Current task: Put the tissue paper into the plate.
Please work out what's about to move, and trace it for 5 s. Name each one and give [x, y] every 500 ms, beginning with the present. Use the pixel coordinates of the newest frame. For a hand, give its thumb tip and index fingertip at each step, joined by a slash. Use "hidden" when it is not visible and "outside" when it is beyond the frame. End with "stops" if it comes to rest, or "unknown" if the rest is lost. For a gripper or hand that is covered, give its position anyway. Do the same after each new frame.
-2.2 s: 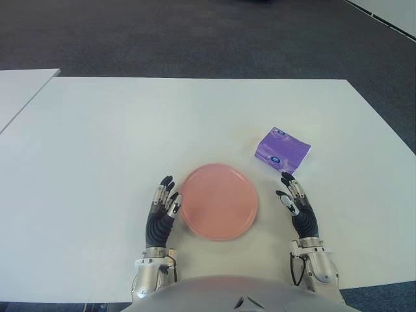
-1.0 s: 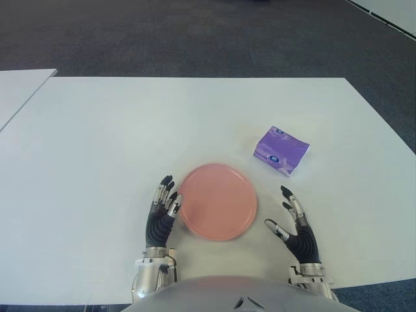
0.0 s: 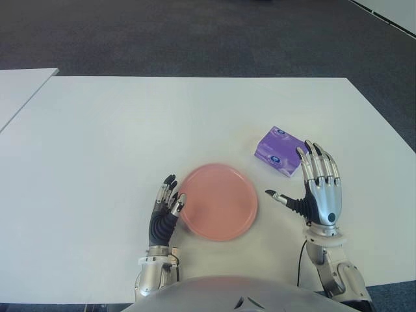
purple tissue pack: [283, 151] [283, 151] [283, 151] [283, 151] [282, 150] [282, 149] [281, 148] [282, 146] [282, 144] [281, 142] [279, 141]
right robot hand: [266, 191]/[297, 148] [264, 178]/[291, 137] [263, 164]/[285, 126] [260, 160]/[280, 123] [259, 159]/[278, 123] [260, 158]/[278, 123] [261, 157]/[279, 122] [263, 157]/[280, 124] [263, 158]/[281, 125] [262, 156]/[278, 125] [261, 155]/[276, 125]

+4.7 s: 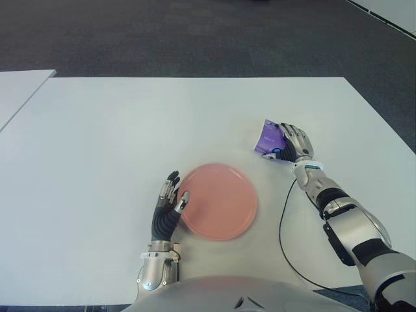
purple tissue pack: [280, 141] [278, 141] [277, 141] [277, 140] [277, 140] [276, 139] [273, 121] [270, 103] [260, 106] [241, 127] [226, 148]
right robot hand: [261, 155]/[277, 125] [261, 155]/[275, 125] [260, 154]/[273, 124] [260, 154]/[272, 124] [260, 154]/[271, 124] [261, 153]/[270, 123] [260, 138]/[272, 106] [259, 123]/[274, 88] [252, 129]/[265, 90] [242, 151]/[245, 109] [233, 172]/[231, 126]

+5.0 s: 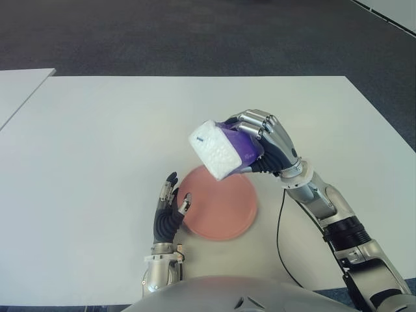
purple tissue pack: [226, 148] [217, 166] [218, 172] [218, 174] [214, 180] [211, 187] [211, 186] [212, 186] [213, 185] [212, 187] [211, 188]
left robot hand: [189, 193]/[174, 172] [188, 193]/[174, 172] [188, 193]/[173, 172] [187, 193]/[172, 172] [187, 195]/[172, 172] [186, 197]/[171, 172] [185, 195]/[171, 172] [185, 192]/[170, 171] [185, 190]/[170, 170] [176, 191]/[160, 172] [167, 191]/[151, 174]
right robot hand: [233, 172]/[231, 126] [228, 187]/[219, 146] [228, 189]/[216, 154] [226, 191]/[215, 156] [223, 198]/[210, 155] [220, 205]/[206, 151] [223, 200]/[209, 146] [236, 176]/[227, 127] [248, 153]/[244, 107] [264, 153]/[258, 117] [279, 153]/[272, 126]

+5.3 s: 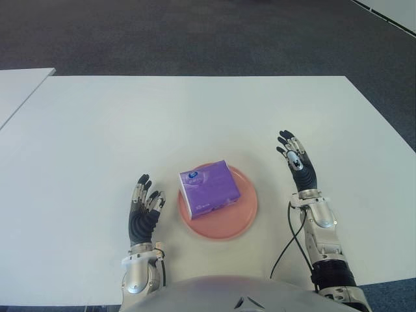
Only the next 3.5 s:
left robot hand: [162, 192]/[145, 175] [158, 191]/[141, 174] [157, 192]/[140, 175] [158, 191]/[142, 174] [160, 190]/[145, 173] [163, 187]/[149, 170] [167, 183]/[153, 166] [168, 183]/[153, 166]
right robot hand: [288, 153]/[281, 132] [272, 160]/[268, 139] [266, 165]/[265, 148] [269, 167]/[273, 151] [272, 170]/[280, 155] [275, 171]/[286, 156] stops

